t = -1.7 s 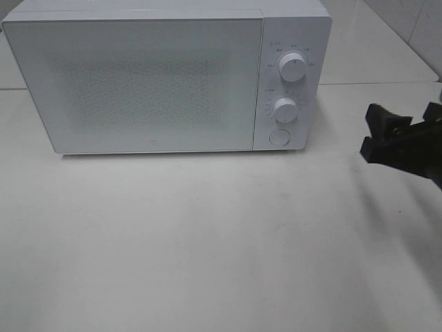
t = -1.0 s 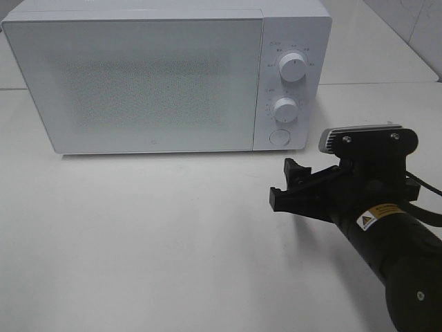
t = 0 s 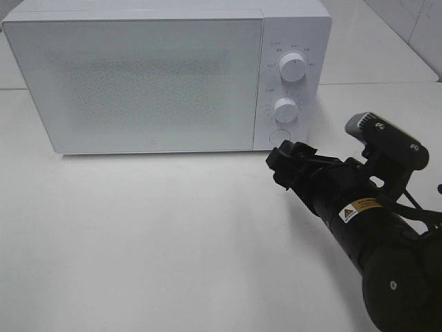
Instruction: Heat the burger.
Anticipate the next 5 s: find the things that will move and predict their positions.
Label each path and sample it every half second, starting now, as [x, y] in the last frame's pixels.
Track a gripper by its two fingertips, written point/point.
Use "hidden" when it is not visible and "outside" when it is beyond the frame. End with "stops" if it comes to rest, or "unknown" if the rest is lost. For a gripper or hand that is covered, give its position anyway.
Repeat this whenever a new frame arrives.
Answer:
white microwave door: [141, 86] [141, 86] [141, 86] [141, 86] [141, 86] [141, 86] [141, 86] [138, 92] [125, 119] [102, 139] [87, 149]
right gripper: [286, 142]/[311, 154] [299, 147]/[306, 154] [297, 162]/[300, 167] [283, 156]/[286, 160] [281, 146]/[283, 150] [281, 138]/[282, 142] [277, 138]/[279, 141] [275, 135]/[277, 139] stops

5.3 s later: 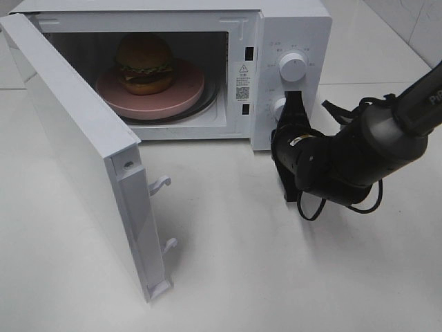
right gripper: [276, 135]/[278, 138] [278, 154]/[279, 158] [258, 170]/[260, 173] [277, 166]/[280, 169] [292, 163]/[296, 165] [285, 164]/[293, 159] [278, 165]/[290, 154] [235, 143]/[247, 125] [200, 138]/[209, 115] [183, 139]/[189, 112] [172, 133]/[177, 108]

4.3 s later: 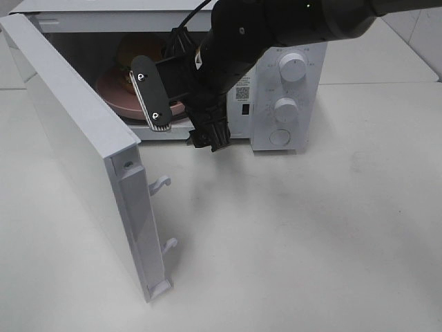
pink plate: [150, 89] [150, 89] [150, 89] [151, 89] [154, 90] [156, 93] [151, 98] [152, 101] [170, 112] [195, 128] [220, 143]
burger: [144, 64] [144, 64] [144, 64] [145, 64] [149, 65] [150, 67] [141, 71] [143, 73] [162, 82] [187, 97] [213, 109]
right gripper: [188, 141]/[193, 114] [176, 136]/[182, 110] [165, 130]/[170, 106] [157, 124]/[160, 103] [161, 117]/[163, 108] [167, 119]/[169, 111] [175, 123]/[176, 115] [186, 125]/[187, 118] [206, 138]/[206, 130] [231, 159]/[229, 151] [266, 192]/[260, 180]

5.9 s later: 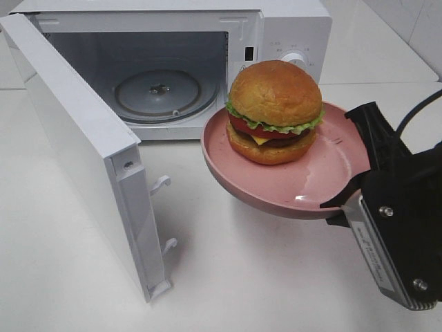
pink plate: [288, 158] [349, 157] [412, 157] [440, 151] hidden hidden hidden hidden hidden hidden [441, 242]
burger: [274, 113] [339, 108] [409, 111] hidden hidden hidden hidden hidden hidden hidden hidden
right gripper: [327, 221]/[320, 205] [384, 225]/[378, 208] outside outside outside outside outside [428, 271]/[431, 261] [425, 271]/[432, 261] [420, 271]/[434, 261] [414, 268]/[434, 263]

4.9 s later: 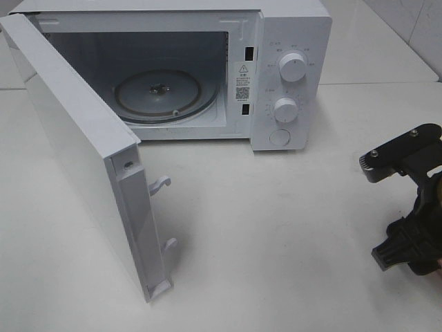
right gripper: [416, 271]/[435, 260] [424, 232]/[441, 228] outside outside outside outside outside outside outside outside outside

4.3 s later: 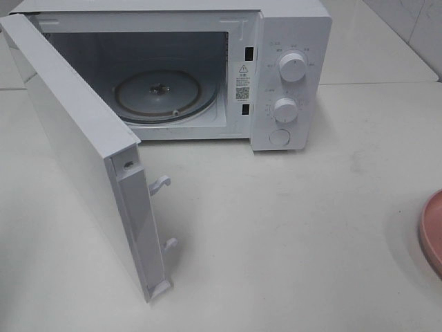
white microwave door: [87, 149] [87, 149] [87, 149] [87, 149] [94, 145] [115, 129] [134, 107] [139, 94] [141, 88] stops
left gripper: outside outside outside outside [43, 128]/[48, 132] [103, 114]/[107, 117] [141, 84]/[146, 88] [171, 67]/[176, 70] [195, 62]/[200, 65] [219, 86]/[226, 88] [245, 121]/[256, 123]

